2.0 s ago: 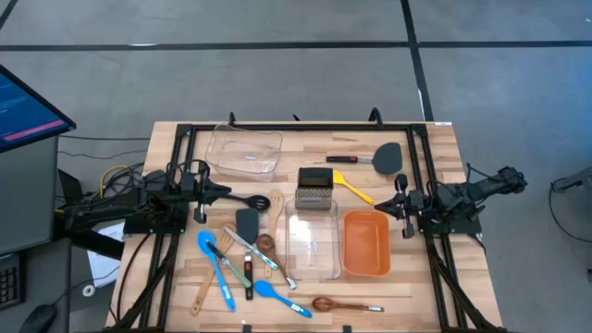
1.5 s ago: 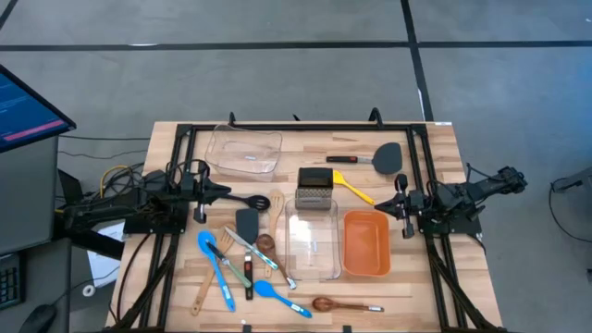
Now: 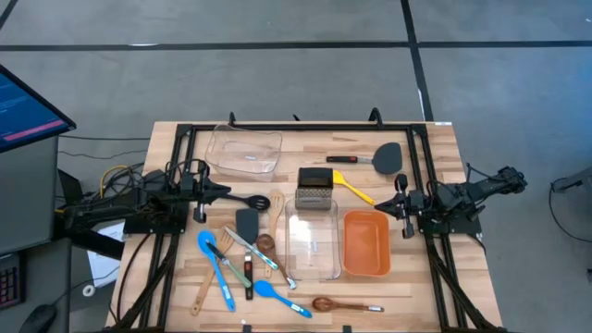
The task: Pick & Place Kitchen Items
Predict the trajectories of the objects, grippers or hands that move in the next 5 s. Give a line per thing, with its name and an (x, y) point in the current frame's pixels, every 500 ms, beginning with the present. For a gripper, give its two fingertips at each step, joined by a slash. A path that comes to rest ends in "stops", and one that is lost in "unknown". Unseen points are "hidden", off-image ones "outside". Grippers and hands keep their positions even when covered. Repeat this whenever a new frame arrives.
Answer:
robot's left gripper: (231, 189)/(231, 190) (229, 186)/(229, 187) (227, 185)/(227, 185) (223, 179)/(223, 180) (226, 179)/(226, 180) stops
robot's right gripper: (374, 207)/(374, 207) (375, 207)/(375, 207) (378, 202)/(378, 202) (379, 192)/(379, 192) (381, 187)/(381, 187) (385, 183)/(385, 183) (388, 181)/(388, 181) (396, 168)/(396, 168) (381, 159)/(381, 159) (379, 139)/(379, 139) (375, 126)/(375, 126)

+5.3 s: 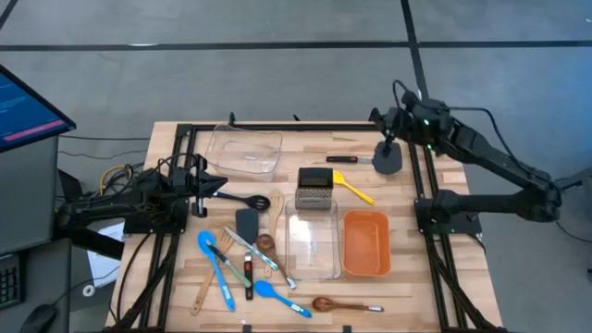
robot's right gripper: (369, 116)/(369, 116) (376, 106)/(376, 106) (383, 125)/(383, 125) (375, 134)/(375, 134) (363, 141)/(363, 141) (363, 154)/(363, 154) (361, 152)/(361, 151) (357, 153)/(360, 144) (356, 152)/(361, 141) (354, 151)/(359, 140) (352, 149)/(357, 138)

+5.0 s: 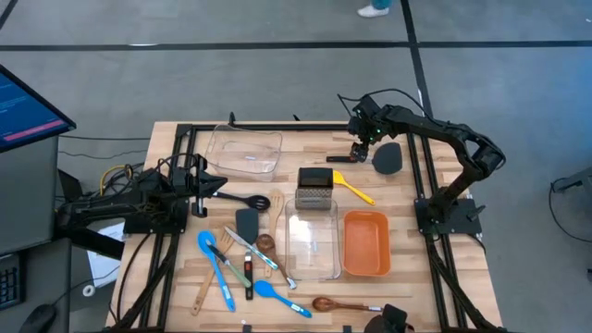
black wide spatula with black and red handle: (369, 159) (369, 159) (369, 159) (369, 159) (369, 158) (369, 159) (370, 160) (369, 153) (367, 140) (366, 127) (368, 131)
robot's right gripper: (352, 149)/(357, 138) (350, 148)/(356, 137) (355, 157)/(359, 146) (352, 163)/(357, 152) (351, 165)/(355, 155) (351, 159)/(353, 155) (352, 160)/(354, 156) (352, 156)/(354, 152) (351, 148)/(352, 144) (346, 127)/(348, 123) (351, 113)/(353, 108)

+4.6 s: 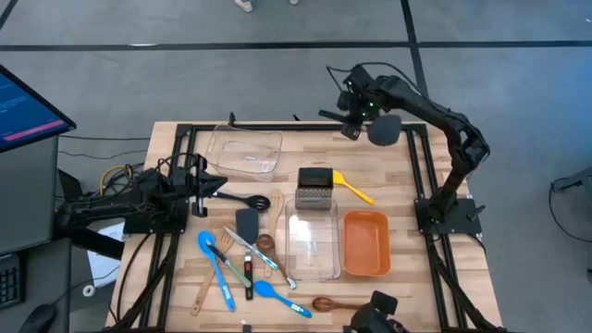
black wide spatula with black and red handle: (365, 125) (368, 133) (371, 141) (353, 172) (335, 199) (311, 231) (302, 244) (303, 240) stops
robot's left gripper: (228, 179)/(228, 180) (228, 179)/(228, 180) (228, 179)/(228, 180) (228, 179)/(228, 180) (228, 179)/(228, 180) (230, 180)/(230, 181) (232, 187)/(232, 188) (233, 189)/(233, 190) stops
robot's right gripper: (345, 123)/(347, 119) (355, 113)/(357, 108) (349, 132)/(352, 126) (333, 165)/(335, 159) (314, 201)/(315, 194) (293, 238)/(292, 231) (287, 257)/(285, 251) (280, 254)/(278, 248) (287, 246)/(284, 241) (292, 249)/(289, 244) (293, 249)/(289, 238)

